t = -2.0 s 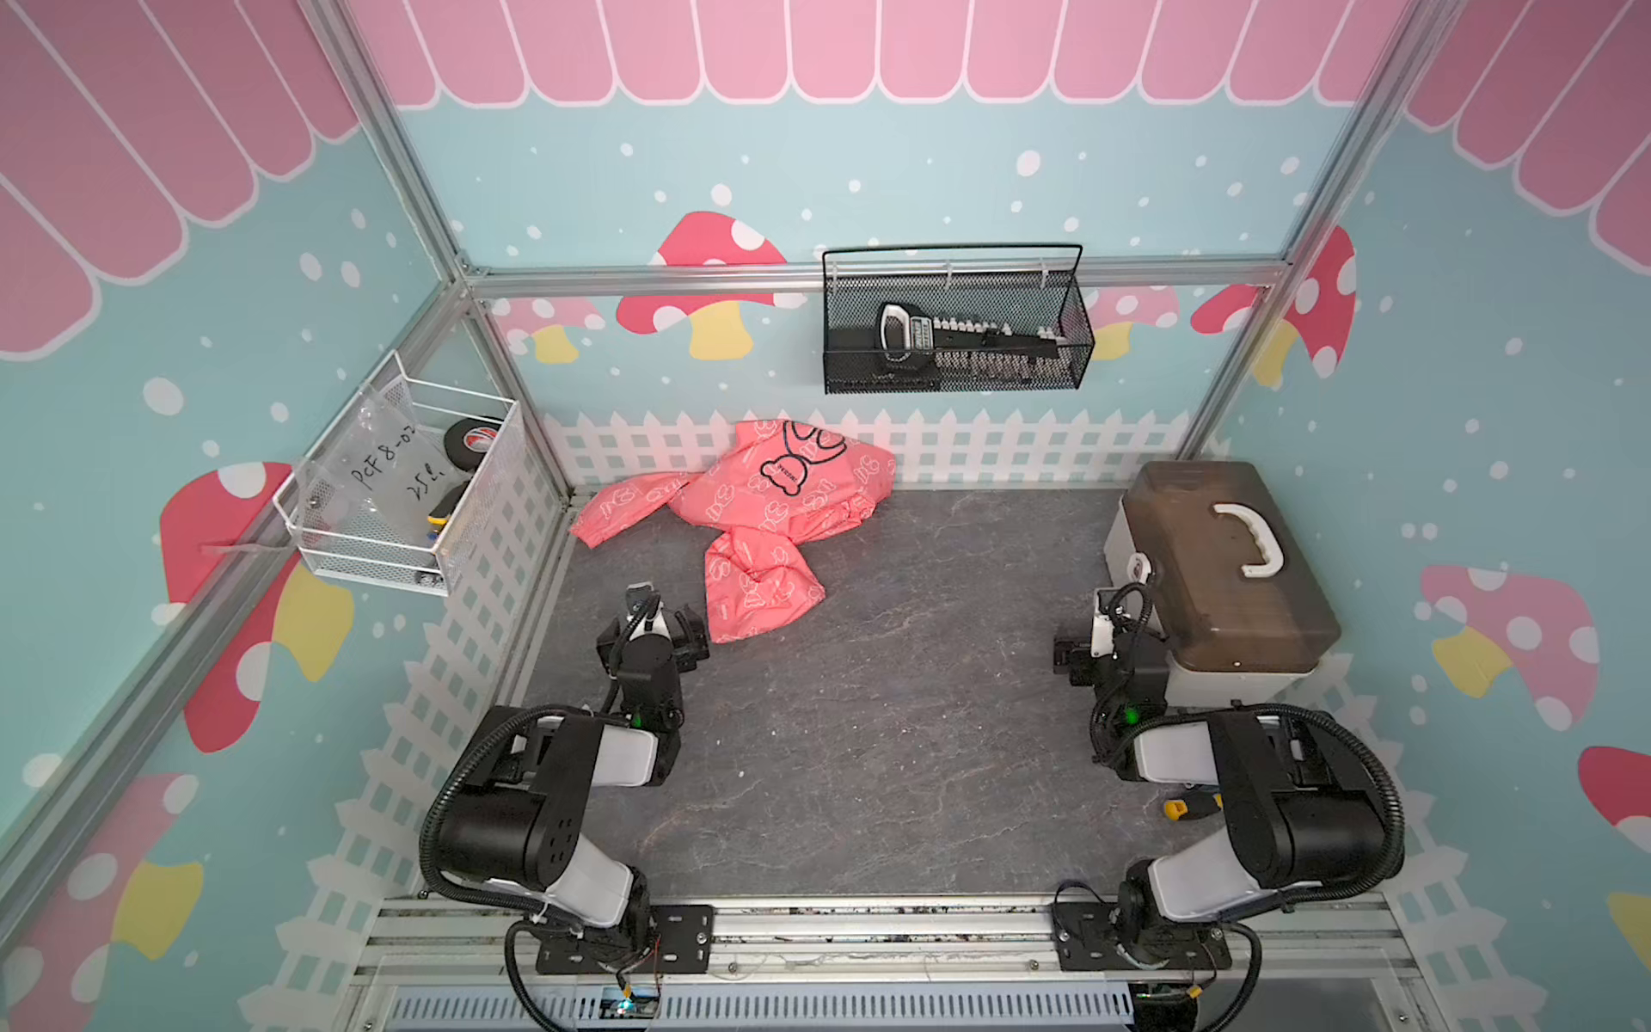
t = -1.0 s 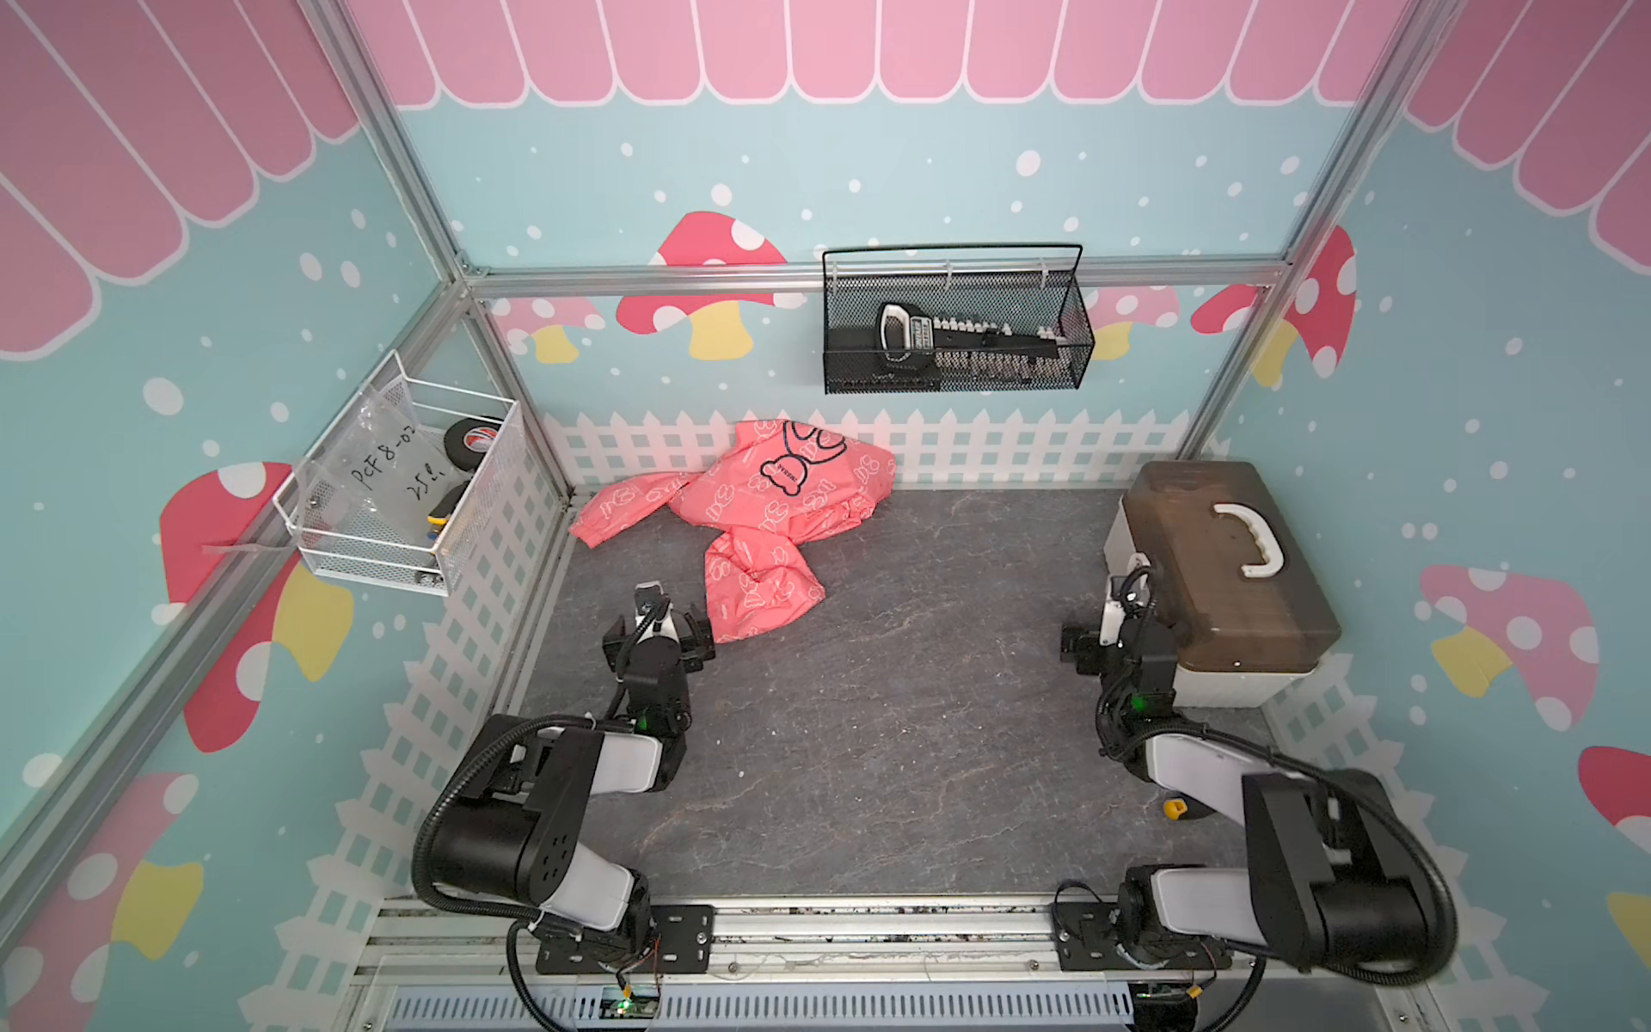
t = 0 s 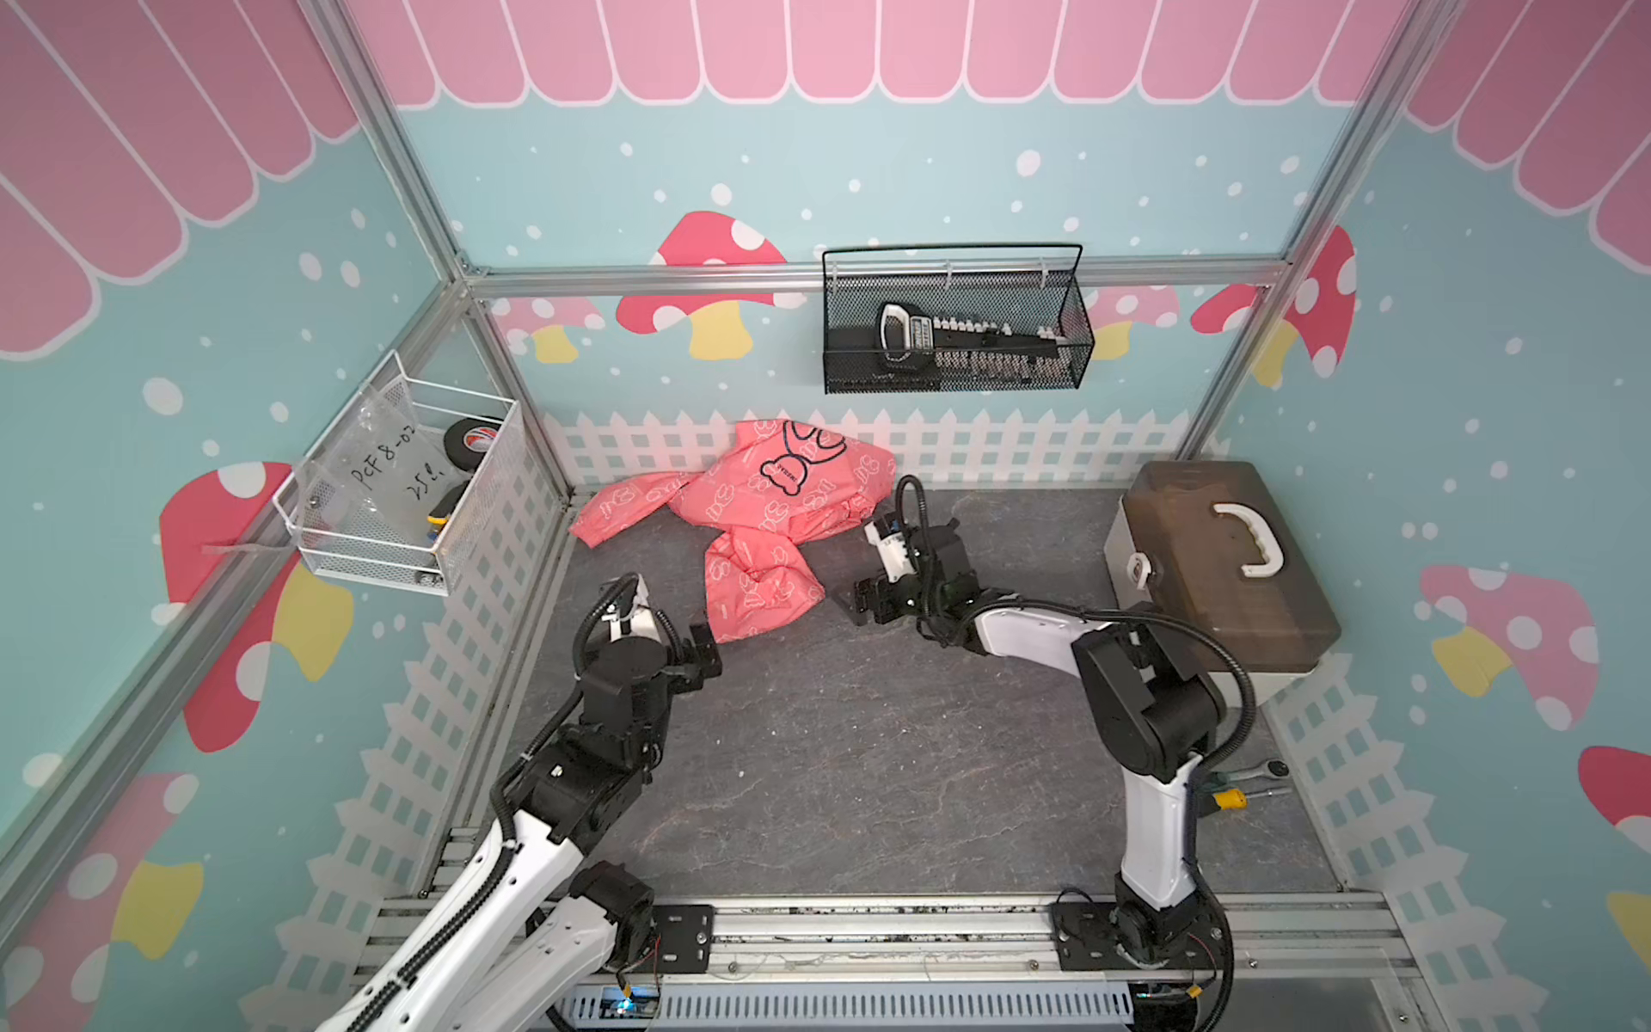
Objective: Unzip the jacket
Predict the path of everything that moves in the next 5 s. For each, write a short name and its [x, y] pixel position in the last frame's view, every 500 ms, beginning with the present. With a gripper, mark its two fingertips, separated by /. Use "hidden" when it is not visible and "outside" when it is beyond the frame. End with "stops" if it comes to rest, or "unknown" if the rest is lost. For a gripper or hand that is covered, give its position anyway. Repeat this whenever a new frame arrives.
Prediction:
pink hooded jacket: [761, 511] [777, 516] [811, 527] [895, 642] [930, 683] [937, 673] [944, 661] [946, 674] [961, 662] [983, 638] [992, 626]
robot's left gripper: [628, 625]/[702, 612] [636, 638]/[710, 634] [638, 638]/[713, 637] [787, 654]/[846, 696] [846, 708]/[889, 775] [929, 793]/[970, 844] [925, 757]/[991, 780] [1022, 663]/[1077, 706] [957, 626]/[1004, 702] [879, 756]/[926, 811] [944, 781]/[990, 837]
robot's right gripper: [834, 592]/[877, 576] [786, 598]/[814, 590] [875, 557]/[877, 556] [1008, 532]/[1010, 530] [1023, 535]/[1025, 533] [1031, 510]/[1033, 509] [1057, 506]/[1060, 505] [1064, 531]/[1067, 530] [1119, 511]/[1122, 510] [1110, 435]/[1113, 434] [1091, 451]/[1094, 450]

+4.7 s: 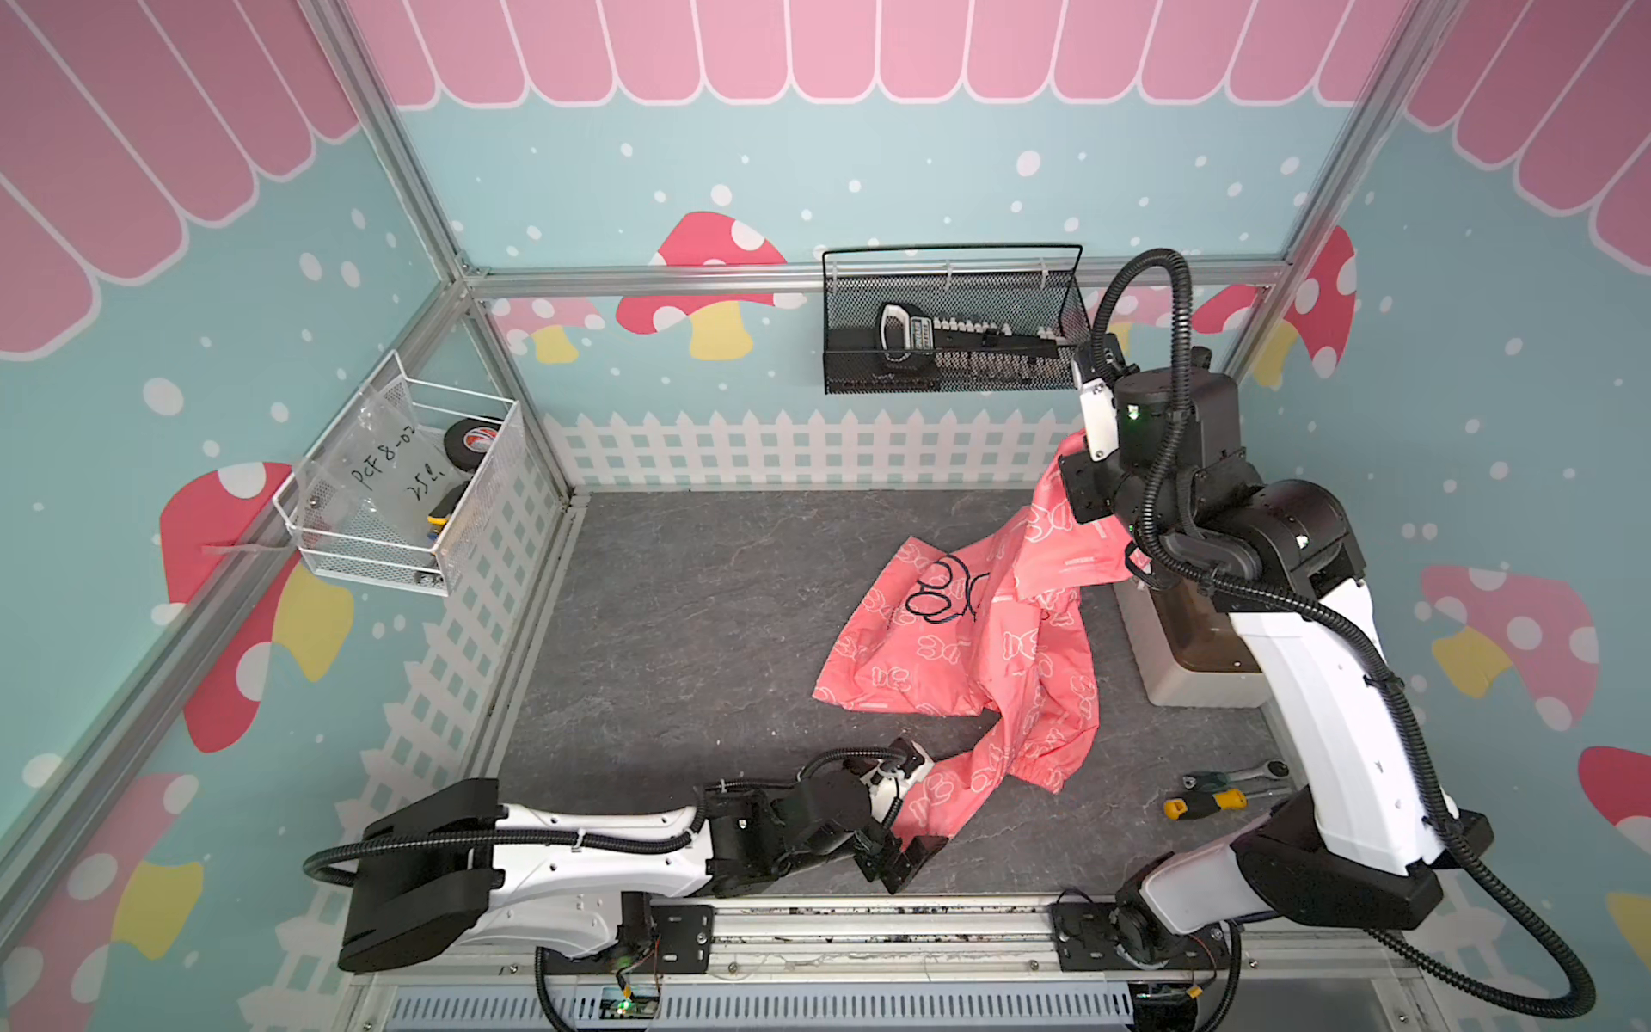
pink hooded jacket: [991, 630] [993, 624] [996, 619] [1040, 636] [1027, 647] [1010, 638] [1006, 632] [974, 667] [942, 702] [901, 720] [903, 720]
robot's left gripper: [901, 780]/[944, 841] [961, 790]/[1007, 845] [923, 770]/[924, 770] [809, 684]/[861, 724] [936, 746]/[983, 800] [1017, 723]/[1075, 750] [957, 679]/[957, 679] [839, 724]/[839, 724] [833, 674]/[833, 674] [714, 605]/[767, 618] [695, 682]/[759, 674]
robot's right gripper: [1096, 437]/[1099, 436] [1108, 443]/[1111, 442] [1138, 440]/[1141, 439] [1167, 403]/[1170, 402] [1099, 425]/[1102, 423] [1129, 429]/[1132, 428] [1165, 464]/[1169, 463] [1287, 494]/[1291, 493] [1063, 415]/[1066, 413] [914, 526]/[960, 491] [1027, 550]/[1090, 542]

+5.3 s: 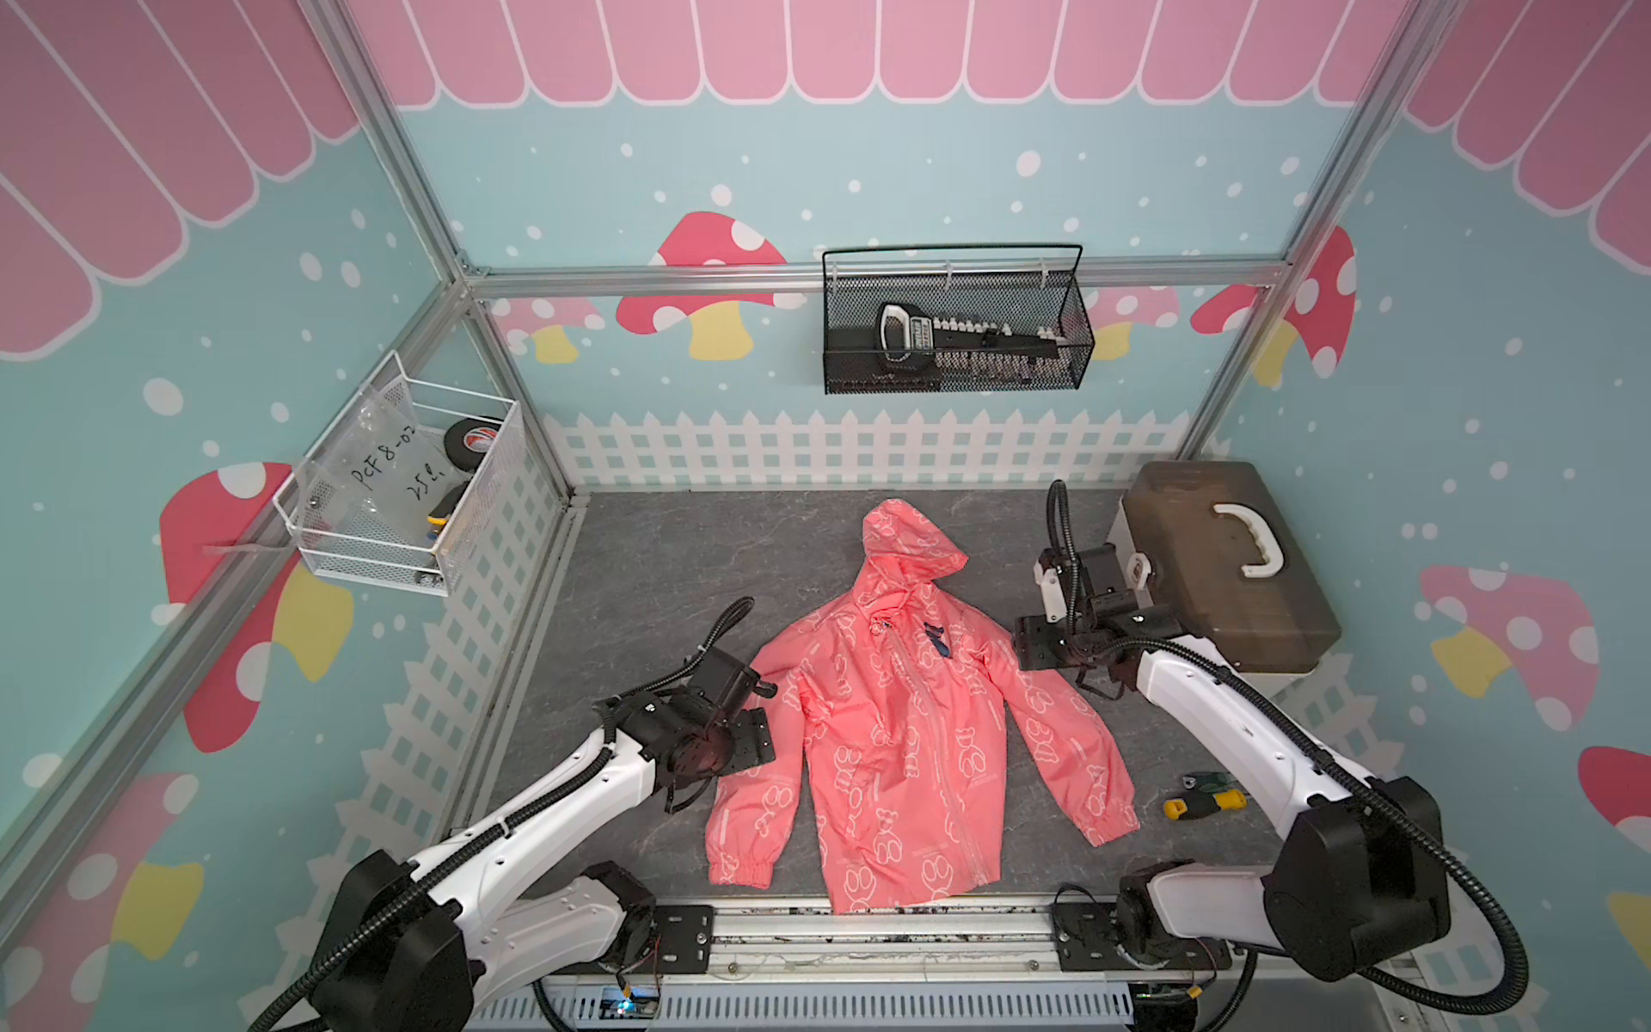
pink hooded jacket: [903, 720] [903, 720] [887, 720] [875, 707] [875, 707] [872, 691] [820, 660] [820, 660] [820, 660] [820, 657] [825, 670]
robot's left gripper: [705, 760]/[764, 742] [711, 782]/[764, 763] [687, 728]/[687, 728] [601, 638]/[651, 607] [737, 708]/[782, 693] [756, 693]/[763, 689] [688, 651]/[721, 624] [714, 712]/[762, 694] [729, 778]/[776, 762] [731, 836]/[772, 813] [740, 793]/[741, 793]
robot's right gripper: [1014, 642]/[1061, 638] [999, 656]/[1026, 656] [1004, 653]/[1023, 652] [989, 666]/[1035, 664] [1010, 691]/[1026, 689] [1049, 638]/[1053, 637] [1013, 618]/[1058, 602] [939, 699]/[984, 694] [891, 748]/[932, 747] [860, 737]/[884, 738] [885, 740]/[887, 740]

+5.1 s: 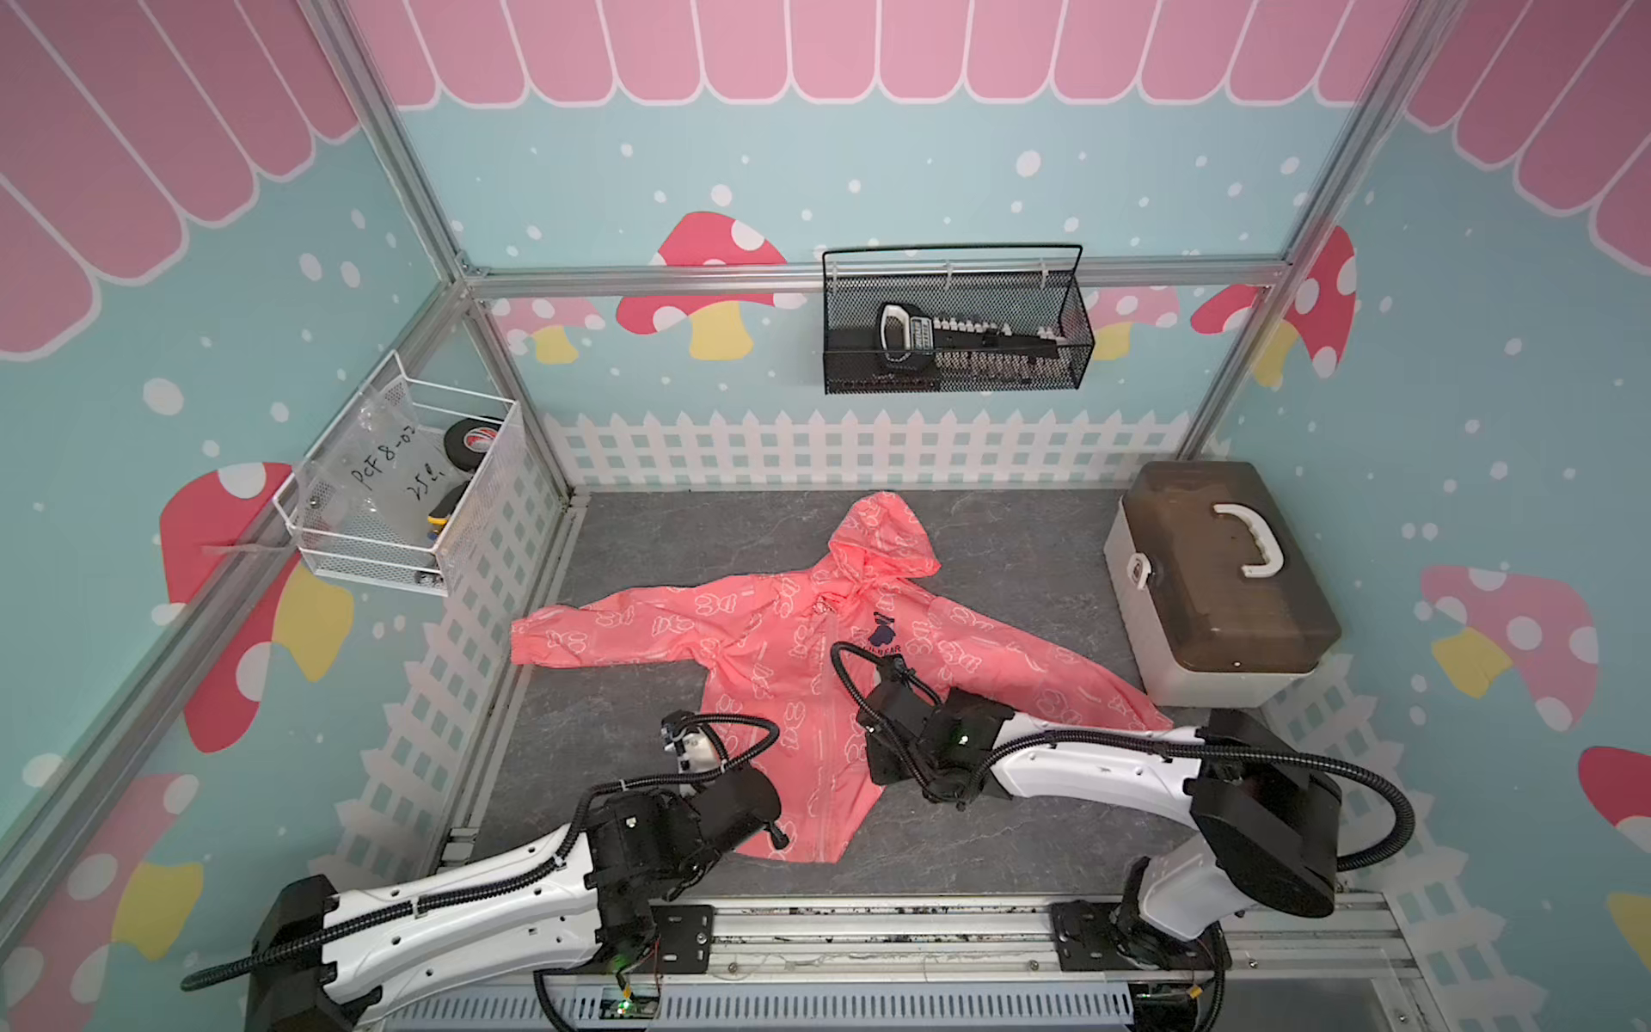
pink hooded jacket: [825, 673] [810, 663] [785, 626] [787, 622] [790, 620] [808, 609] [828, 612] stops
robot's left gripper: [745, 774]/[746, 773] [718, 731]/[721, 730] [718, 809]/[765, 784] [746, 785]/[786, 752] [749, 720]/[750, 720] [775, 613]/[775, 612] [787, 569]/[788, 569] [789, 560]/[789, 560] [792, 556]/[792, 555] [783, 557]/[783, 557] [766, 569]/[767, 569]
robot's right gripper: [882, 744]/[884, 743] [852, 674]/[854, 673] [819, 672]/[858, 655] [905, 701]/[947, 683] [909, 727]/[939, 713] [832, 693]/[868, 667] [823, 705]/[876, 669] [747, 722]/[821, 693] [765, 676]/[836, 678] [822, 654]/[869, 657] [899, 698]/[901, 697]

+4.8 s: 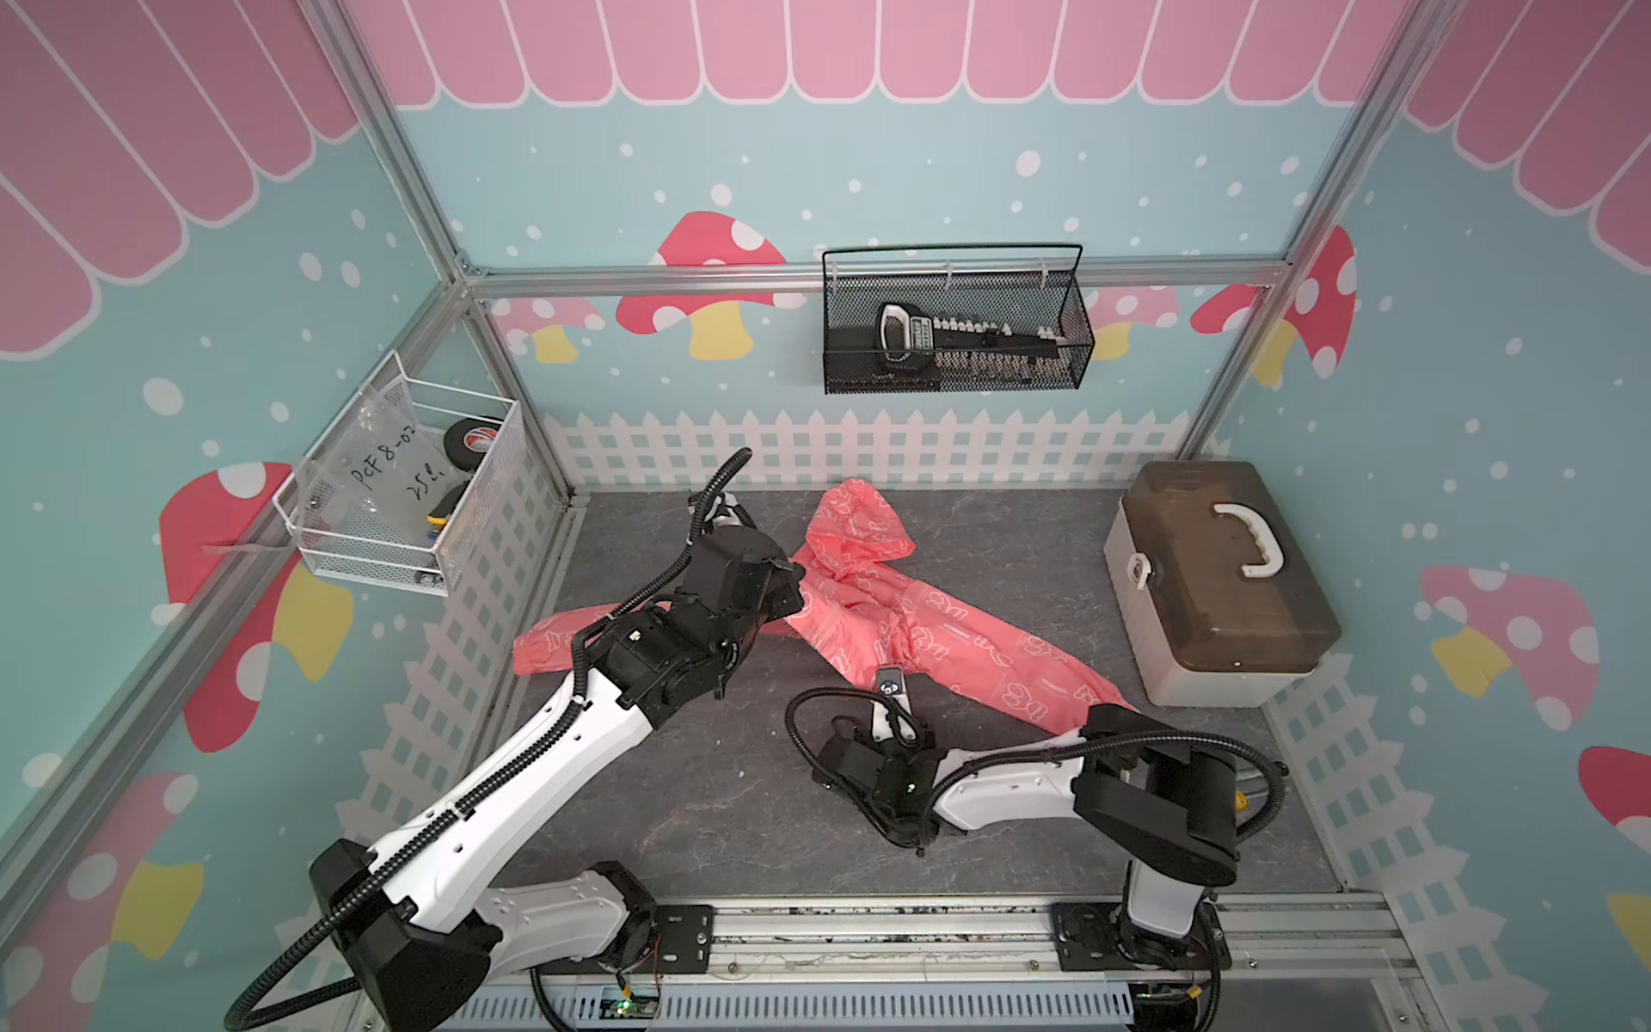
pink hooded jacket: [831, 619] [825, 634] [821, 651] [818, 669] [816, 685] [818, 694] stops
robot's left gripper: [776, 563]/[776, 562] [748, 649]/[749, 649] [670, 736]/[737, 710] [673, 678]/[733, 659] [786, 662]/[789, 661] [794, 723]/[794, 723] [809, 777]/[810, 776] [770, 709]/[797, 700] [787, 733]/[788, 732] [780, 740]/[820, 732] [782, 576]/[823, 568]
robot's right gripper: [890, 705]/[899, 704] [896, 728]/[897, 726] [924, 803]/[928, 759] [980, 687]/[1004, 676] [991, 675]/[1008, 679] [1059, 690]/[1070, 699] [1061, 655]/[1094, 674] [1041, 666]/[1046, 668] [1101, 711]/[1103, 712] [1068, 659]/[1105, 677] [1008, 645]/[1037, 652]

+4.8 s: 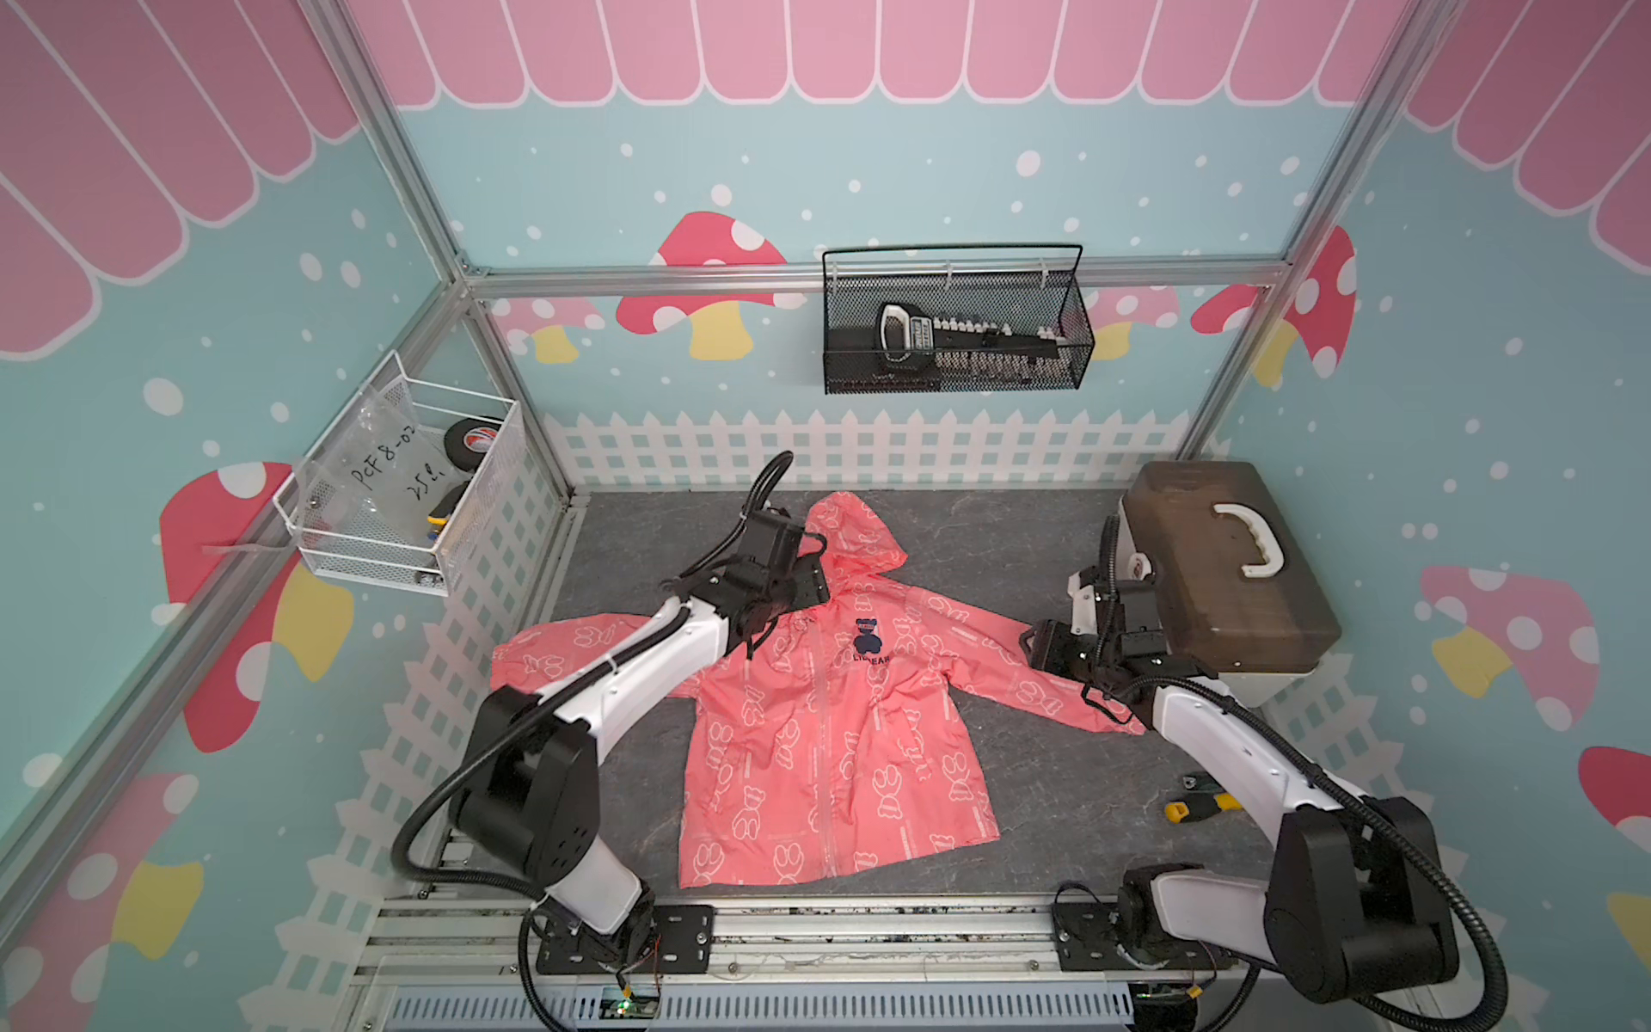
robot's left gripper: [775, 588]/[821, 576] [795, 568]/[830, 565] [799, 566]/[826, 565] [771, 582]/[805, 577] [798, 553]/[799, 553] [781, 513]/[781, 513] [696, 537]/[698, 536] [710, 506]/[711, 505] [727, 503]/[727, 503] [703, 510]/[703, 510] [699, 522]/[699, 522]
robot's right gripper: [1022, 639]/[1055, 648] [1000, 649]/[1027, 655] [994, 650]/[1021, 656] [992, 651]/[1019, 658] [992, 660]/[1018, 666] [993, 661]/[1015, 666] [994, 667]/[1014, 672] [981, 661]/[1011, 667] [994, 614]/[1013, 616] [1039, 651]/[1040, 652] [1036, 663]/[1047, 667]

